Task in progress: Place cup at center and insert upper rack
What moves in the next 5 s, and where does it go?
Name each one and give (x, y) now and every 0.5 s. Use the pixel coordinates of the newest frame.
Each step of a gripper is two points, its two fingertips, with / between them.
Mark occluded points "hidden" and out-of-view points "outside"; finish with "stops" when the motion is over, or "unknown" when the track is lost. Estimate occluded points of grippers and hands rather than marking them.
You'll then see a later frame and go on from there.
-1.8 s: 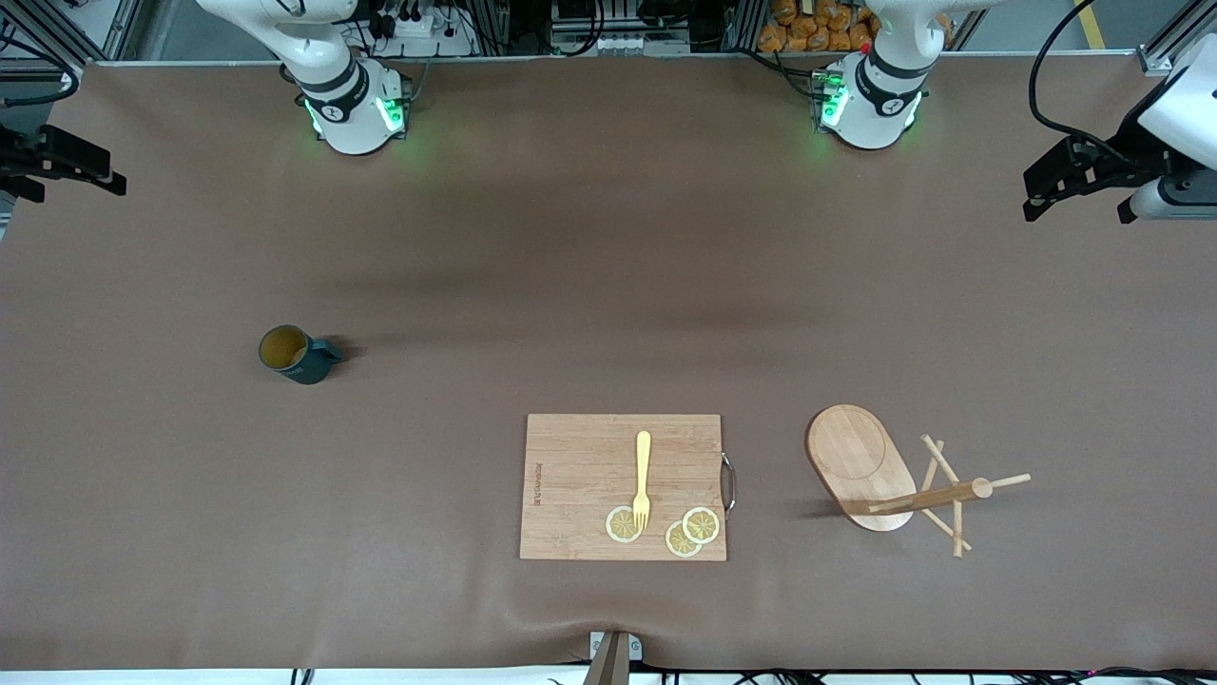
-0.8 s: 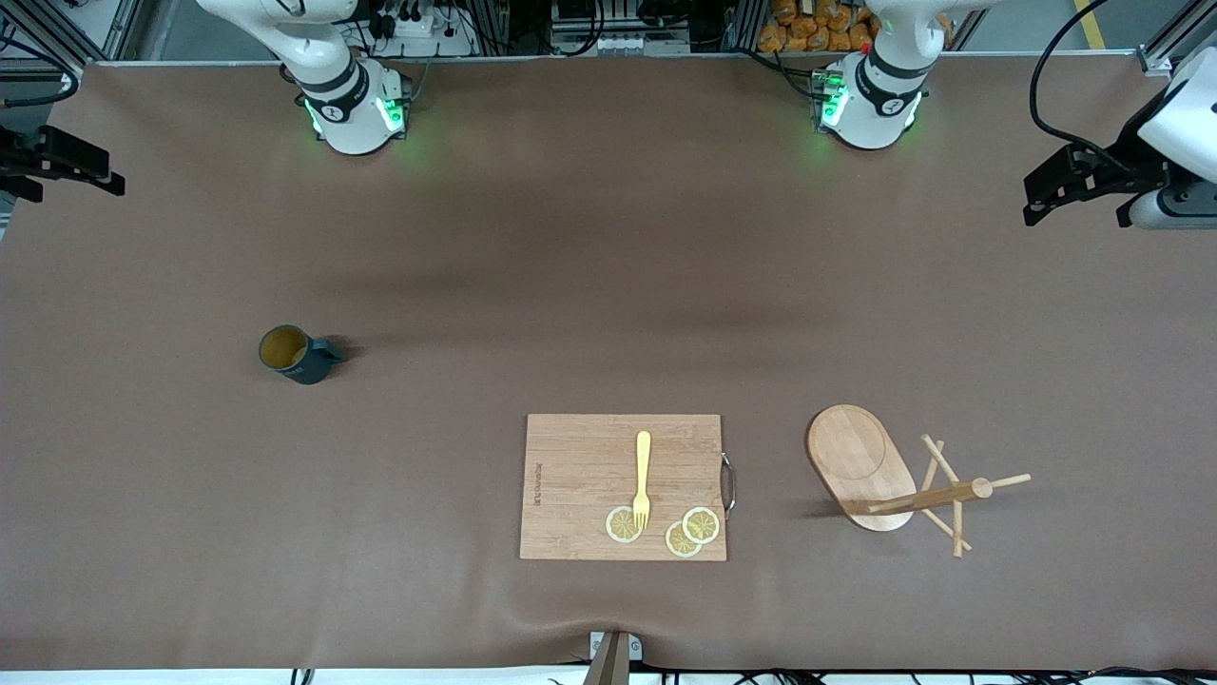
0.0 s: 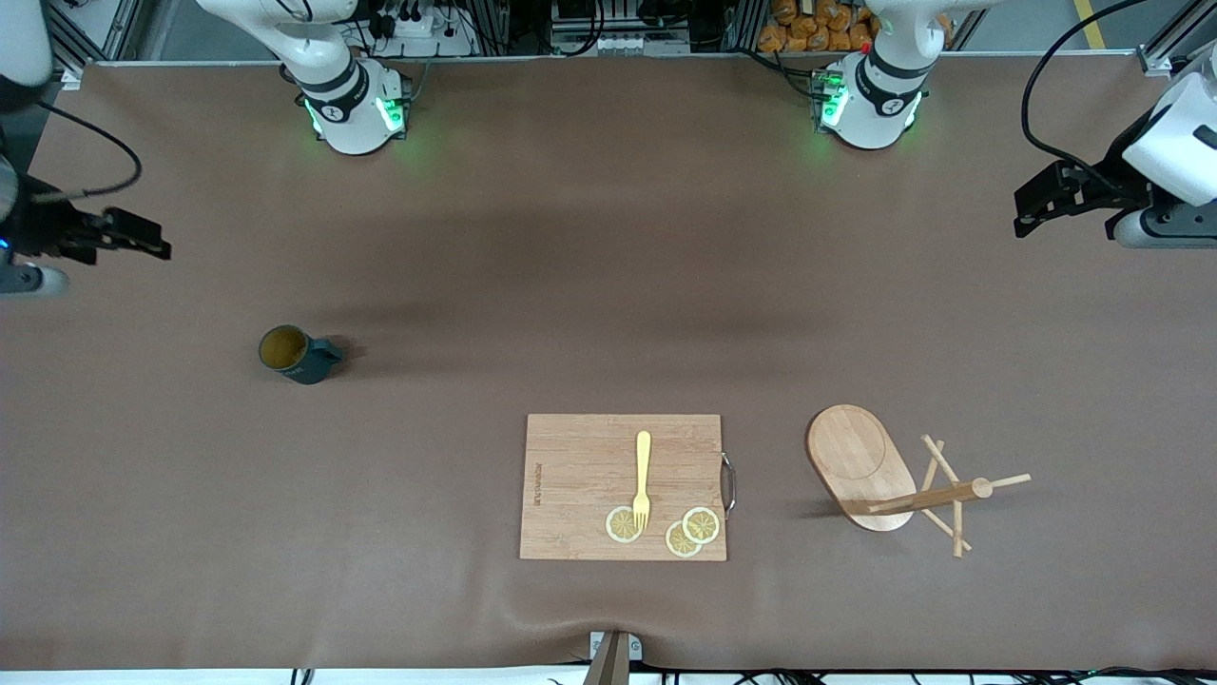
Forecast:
dark teal mug: (299, 354) (299, 354) (299, 354) (299, 354) (299, 354) (299, 353) (297, 345) (283, 330) (311, 307) (354, 283) (405, 260)
robot's left gripper: (1019, 232)/(1103, 233) (1006, 249)/(1087, 251) (997, 258)/(1076, 261) (990, 259)/(1069, 262) stops
robot's right gripper: (100, 260)/(168, 255) (158, 317)/(218, 313) (202, 353)/(256, 349) (222, 346)/(273, 344) (229, 341)/(279, 339) (244, 338)/(277, 336) (262, 337)/(264, 337) (251, 327)/(253, 327) (211, 299)/(214, 298) (262, 279)/(265, 279) (375, 248)/(378, 248)

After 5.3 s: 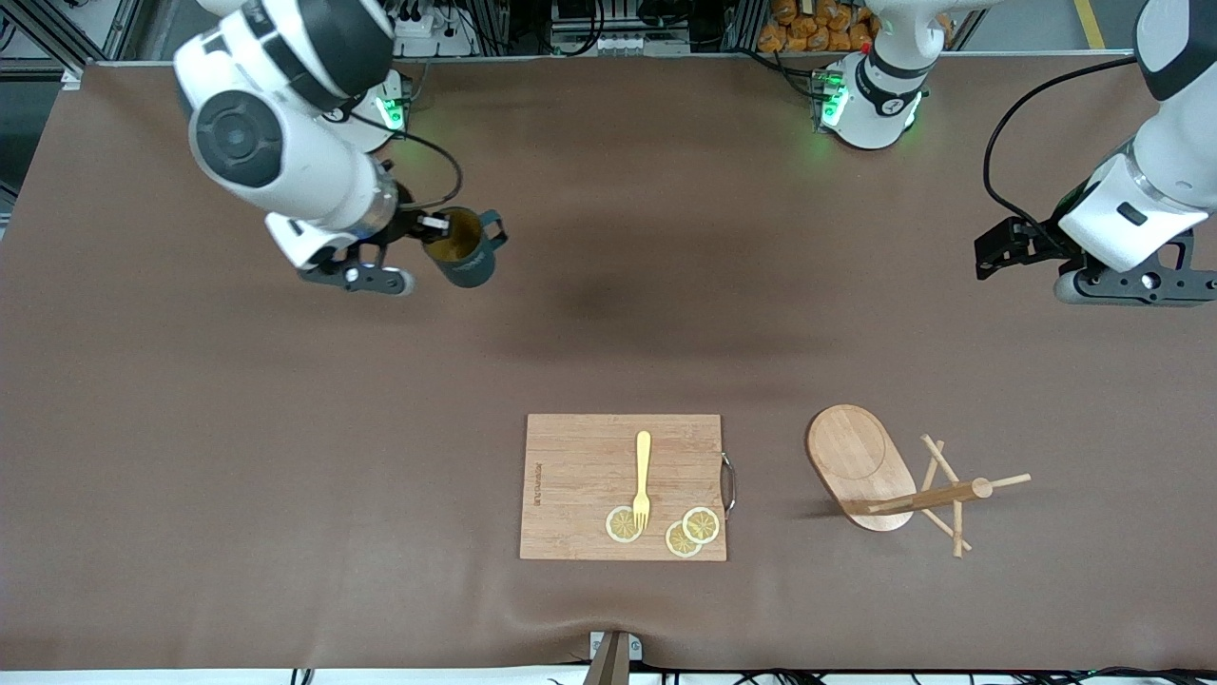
dark teal mug: (462, 245) (547, 242) (575, 269) (590, 284) (599, 294) stops
robot's left gripper: (981, 274)/(1057, 277) (979, 275)/(1055, 277) (983, 277)/(1058, 279) (976, 282)/(1049, 284) (970, 284)/(1043, 287) (968, 285)/(1040, 287) (966, 284)/(1038, 287) (966, 284)/(1038, 287) (928, 272)/(1001, 281) (810, 238)/(877, 260) (733, 242)/(788, 270)
robot's right gripper: (432, 232)/(435, 233) (517, 227)/(520, 227) (544, 258)/(546, 259) (562, 275)/(564, 276) (573, 284)/(575, 284) (574, 283)/(576, 283) (573, 282)/(582, 283) (554, 282)/(597, 288) (502, 291)/(558, 303) (392, 300)/(454, 310) (282, 300)/(346, 307)

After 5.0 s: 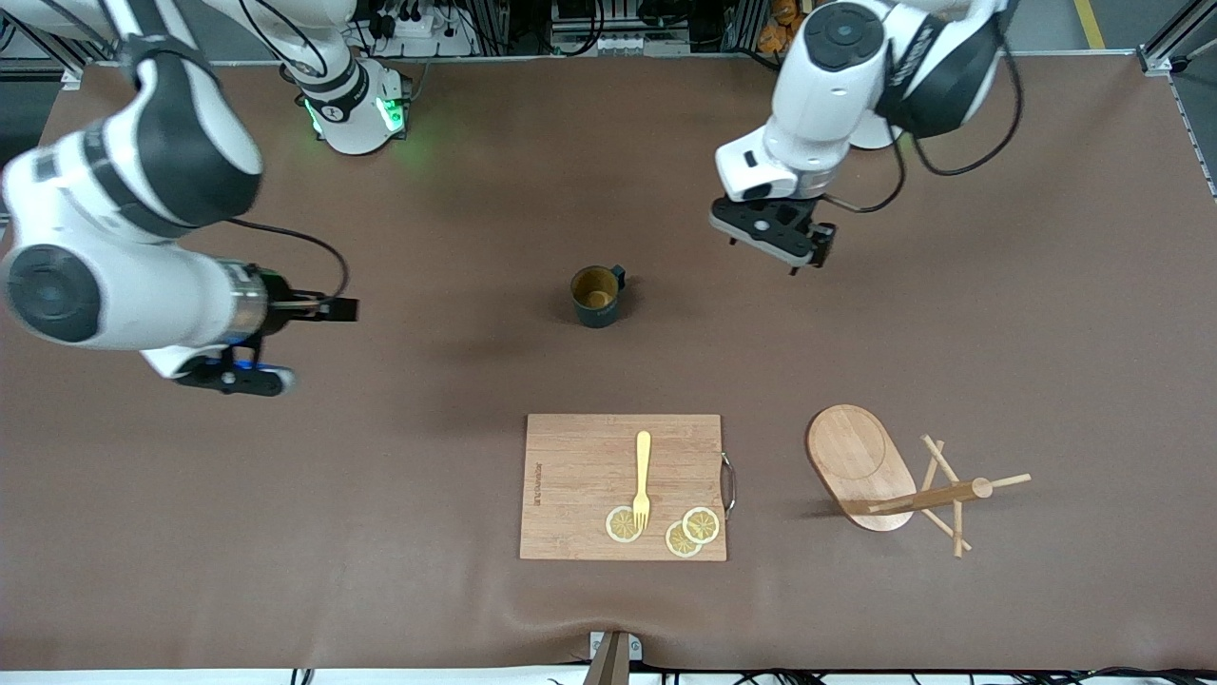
robot's left gripper: (736, 242)/(792, 269) (694, 243)/(740, 273) (668, 250)/(708, 283) (647, 235)/(682, 269) (623, 233)/(653, 266) (618, 259)/(646, 288) (609, 259)/(637, 288) (609, 276)/(634, 302) (606, 281)/(625, 303) (609, 286)/(616, 294) (596, 280)/(603, 288)
robot's right gripper: (288, 300)/(351, 307) (188, 292)/(256, 295) (80, 232)/(153, 231) (35, 203)/(109, 199) (46, 211)/(121, 210) (69, 222)/(143, 220) (80, 228)/(153, 226) (85, 228)/(157, 227) (87, 229)/(160, 227) stops

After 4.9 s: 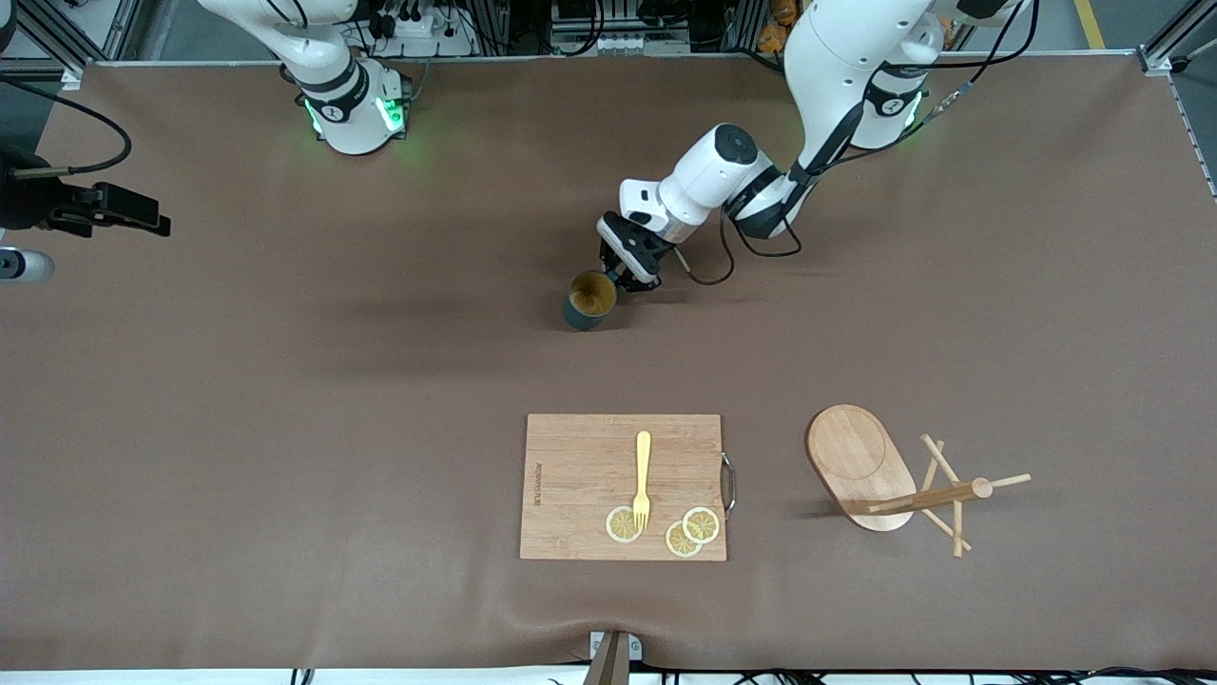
dark teal mug: (590, 301) (578, 304) (569, 306) (572, 315) (579, 327) (586, 339) (598, 352) (613, 364) (626, 369) (661, 375) (726, 375)
robot's left gripper: (599, 281)/(606, 289) (587, 282)/(594, 291) (567, 282)/(576, 290) (557, 283)/(568, 290) (559, 293)/(571, 299) (568, 302)/(581, 307) (586, 318)/(598, 322) (593, 322)/(606, 324) (606, 325)/(617, 326) (645, 333)/(654, 331) (720, 331)/(725, 328)

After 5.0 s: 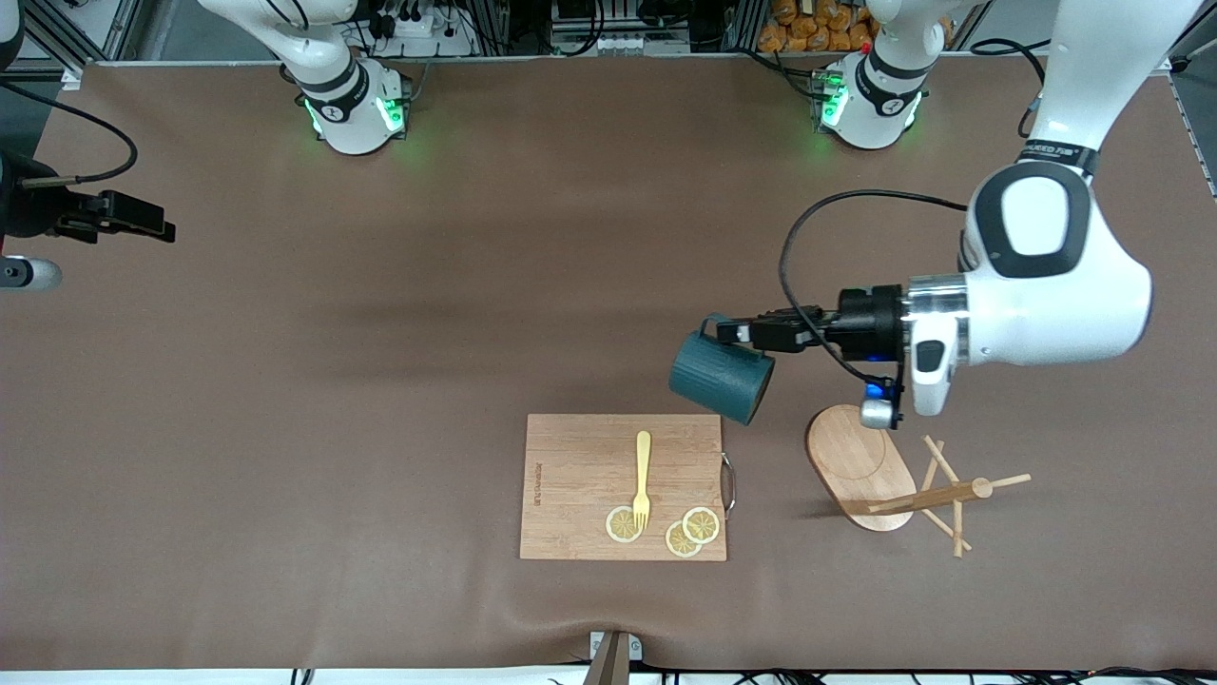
dark teal mug: (723, 375) (793, 373) (850, 382) (895, 375) (917, 382) (927, 390) (923, 394) (921, 398) (921, 403) (923, 410) (924, 418)
robot's left gripper: (717, 332)/(722, 329) (798, 329)/(798, 324) (872, 344)/(866, 337) (927, 339)/(917, 332) (948, 353)/(938, 344) (960, 362)/(950, 353) (955, 367)/(945, 357) (952, 373)/(943, 363) (953, 380)/(945, 370) (961, 387)/(951, 378) (957, 393)/(947, 383)
robot's right gripper: (99, 235)/(170, 234) (100, 236)/(171, 235) (101, 237)/(172, 236) (102, 239)/(173, 237) (111, 241)/(182, 241) (139, 249)/(209, 248) (104, 243)/(175, 241) (58, 223)/(132, 223) stops

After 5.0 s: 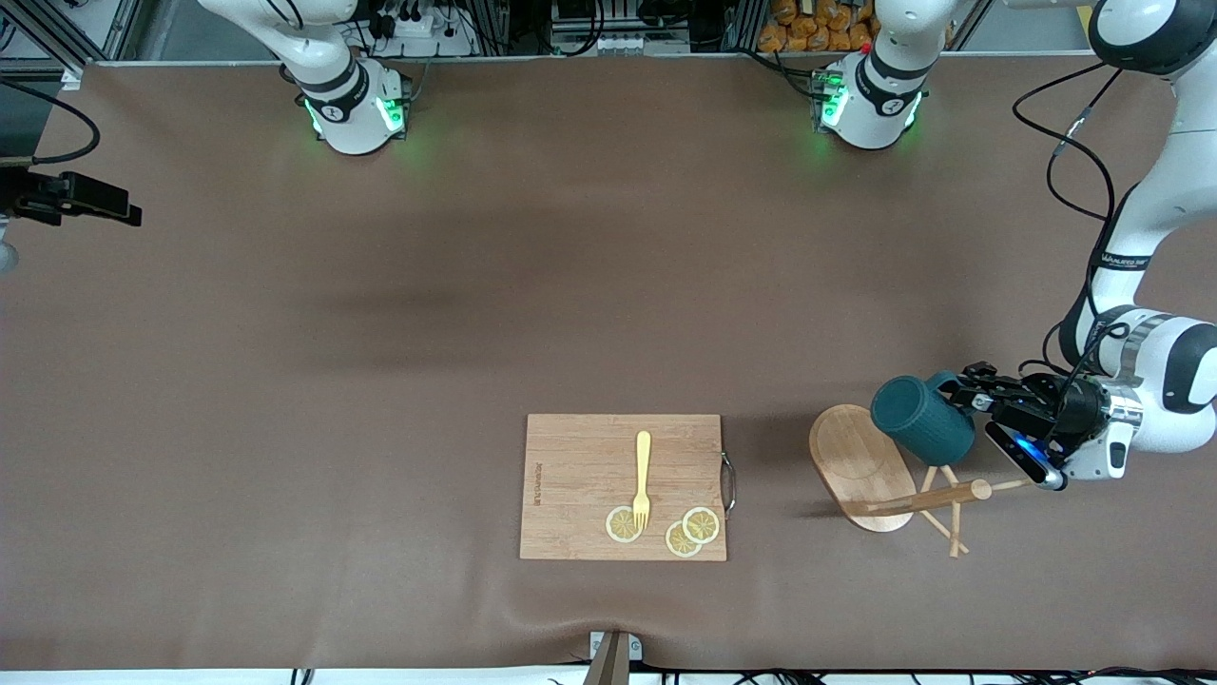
dark teal mug: (924, 419) (919, 428) (928, 432) (932, 434) (933, 440) (924, 447) stops
robot's left gripper: (956, 394)/(946, 384) (948, 403)/(939, 394) (958, 407)/(948, 398) (962, 409)/(952, 400) (962, 415)/(952, 406) (951, 423)/(942, 413) (952, 424)/(942, 414) (965, 433)/(941, 410) (975, 437)/(947, 410) (1015, 442)/(967, 401) (1047, 411)/(997, 374)

